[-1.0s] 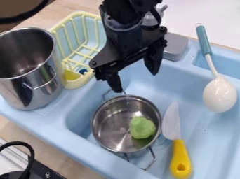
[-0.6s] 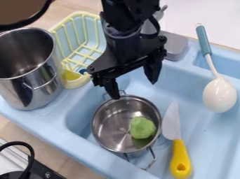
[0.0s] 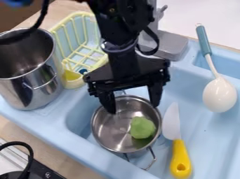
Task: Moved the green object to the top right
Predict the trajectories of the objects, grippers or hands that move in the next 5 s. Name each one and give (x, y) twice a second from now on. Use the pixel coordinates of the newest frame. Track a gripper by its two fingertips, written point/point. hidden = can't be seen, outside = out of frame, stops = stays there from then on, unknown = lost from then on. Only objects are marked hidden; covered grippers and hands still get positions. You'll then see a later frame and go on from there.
green toy vegetable: (143, 128) (143, 128) (143, 128) (142, 128) (142, 127) (129, 115) (133, 97) (161, 78) (207, 60) (230, 53) (236, 51)
black robot gripper: (113, 113)/(155, 107) (104, 119)/(147, 114) (106, 125)/(148, 121) (111, 132)/(150, 129) (127, 133)/(151, 132) (121, 122)/(137, 120) (123, 105)/(140, 102) (151, 85)/(169, 83) (197, 67)/(216, 65) (220, 60)/(236, 57) (228, 58)/(239, 55)

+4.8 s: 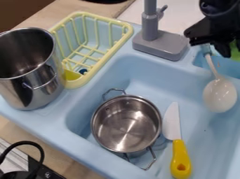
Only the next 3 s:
green toy vegetable: (236, 50) (237, 54) (239, 62) (234, 73) (233, 75) stops
black robot gripper: (227, 57)/(239, 55) (229, 60)/(239, 58) (233, 68)/(239, 66) (222, 68)/(239, 64) (211, 60)/(239, 55) (185, 68)/(224, 63) (148, 86)/(193, 79)

